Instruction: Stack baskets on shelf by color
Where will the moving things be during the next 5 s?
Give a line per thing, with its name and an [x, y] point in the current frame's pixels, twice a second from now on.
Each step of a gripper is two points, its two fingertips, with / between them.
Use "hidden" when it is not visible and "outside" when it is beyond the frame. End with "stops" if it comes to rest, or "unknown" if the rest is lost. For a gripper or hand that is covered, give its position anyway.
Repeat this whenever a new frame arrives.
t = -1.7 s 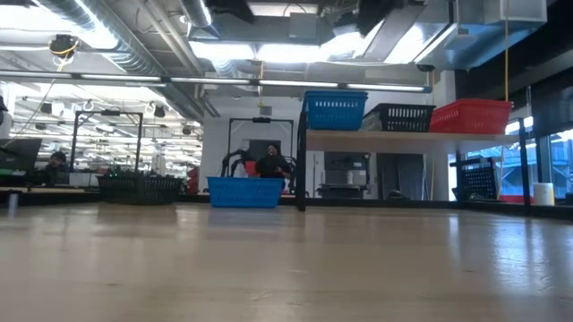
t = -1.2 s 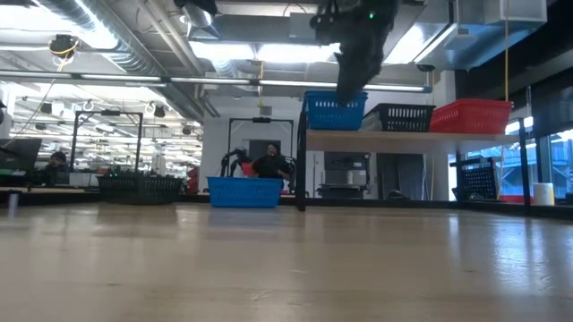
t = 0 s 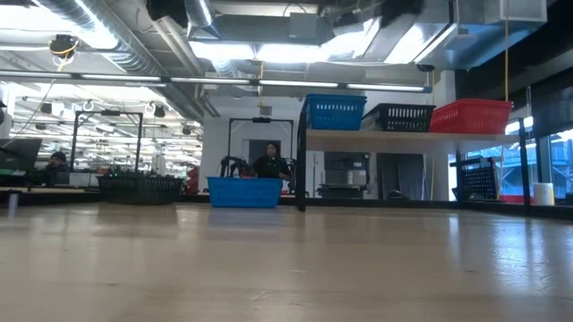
black plastic basket: hidden hidden hidden hidden hidden hidden [512, 44] [440, 31] [406, 57] [404, 79] [402, 101]
robot's left gripper: [190, 24]/[190, 21] [191, 10]/[191, 5] outside outside outside outside outside [192, 1]/outside outside [227, 4]/[227, 1] [226, 15]/[226, 13]
robot's right gripper: [378, 21]/[378, 29] outside outside outside outside outside outside [427, 29]/[427, 29] [404, 51]/[404, 51] [393, 84]/[393, 84] [391, 94]/[393, 94]

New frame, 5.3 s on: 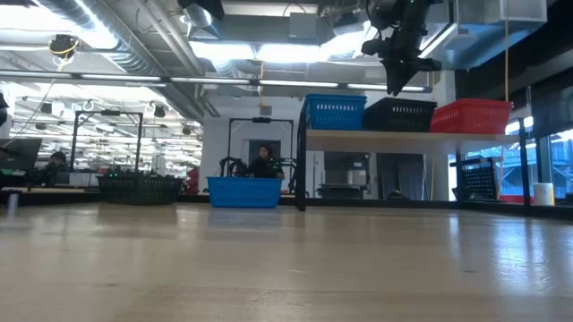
robot's left gripper: [225, 16]/[226, 14] [195, 43]/[198, 41] [156, 110]/[161, 109] [195, 108]/[198, 106] [202, 121]/[208, 118] [226, 163]/[226, 162] [225, 168]/[222, 170] [227, 168]/[226, 169] [228, 167]/[227, 168] [226, 179]/[225, 181] [227, 180]/[227, 181]
robot's right gripper: [388, 93]/[393, 94] [370, 56]/[374, 58] [354, 19]/[357, 22] stops

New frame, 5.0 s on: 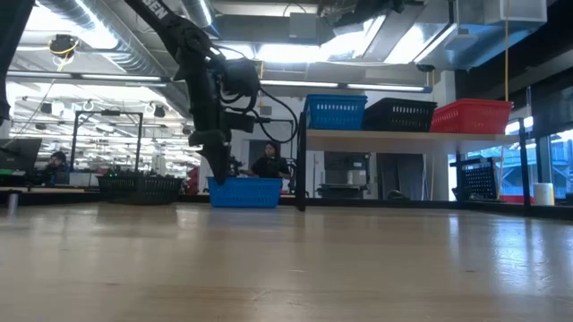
blue plastic basket: [244, 192] [242, 180] [221, 106] [234, 90] [242, 84] [239, 85] [233, 89] [228, 77] [231, 72] [236, 67] [240, 63]
robot's left gripper: [227, 180]/[227, 181] [221, 176]/[221, 176] [210, 106]/[210, 106] [211, 89]/[211, 89] [216, 86]/[216, 86] [199, 95]/[199, 95] [200, 91]/[200, 91] [199, 77]/[199, 77] [199, 73]/[199, 73] [205, 65]/[205, 65] [209, 62]/[208, 63]
robot's right gripper: [354, 18]/[356, 22] [354, 18]/[356, 22] [354, 18]/[356, 22] outside [303, 12]/[299, 12] [283, 31]/[282, 30] [280, 27]/[279, 28] [280, 40]/[282, 43] [267, 31]/[269, 35] [263, 52]/[265, 54] [264, 57]/[264, 57]

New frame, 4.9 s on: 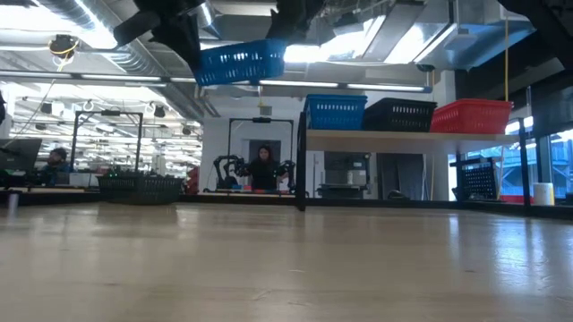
blue plastic basket: [240, 63] [242, 67] [246, 76] [269, 62] [313, 63] [327, 65] [330, 69] [332, 71] [334, 72] [335, 101] [335, 108]
robot's left gripper: [206, 64]/[206, 64] [214, 57]/[211, 60] [220, 42]/[217, 47] [211, 7]/[210, 12] outside stops
robot's right gripper: [263, 56]/[263, 56] [265, 58]/[265, 58] [271, 63]/[271, 64] [289, 52]/[289, 52] [340, 56]/[341, 56] [352, 60]/[353, 60] [351, 63]/[352, 63] [349, 62]/[354, 64] [349, 62]/[355, 63] [343, 69]/[349, 71] [339, 55]/[345, 57]

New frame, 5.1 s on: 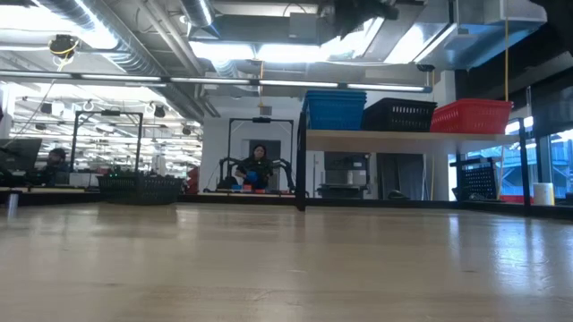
robot's left gripper: outside [132, 35]/[132, 31] [103, 31]/[102, 22] outside outside outside outside outside outside outside outside
robot's right gripper: [335, 41]/[340, 44] outside outside outside outside outside outside outside outside outside outside

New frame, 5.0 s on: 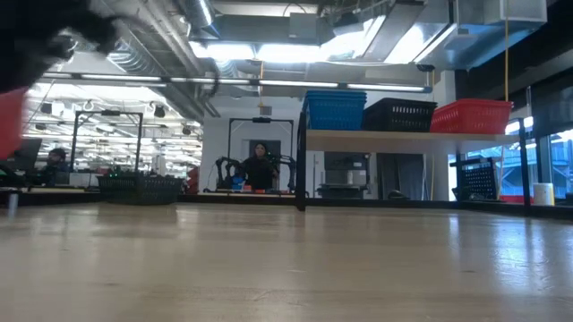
red plastic basket: [5, 120] [186, 55] [230, 29] [240, 27] [250, 25] [259, 19] [264, 13] stops
robot's left gripper: outside [179, 41]/[179, 41] [218, 4]/[218, 4] outside outside outside outside outside outside stops
robot's right gripper: outside outside outside outside [281, 9]/[287, 9] [286, 14]/[292, 13] [290, 15]/[291, 15] [289, 14]/[289, 14] [291, 16]/[291, 16] stops

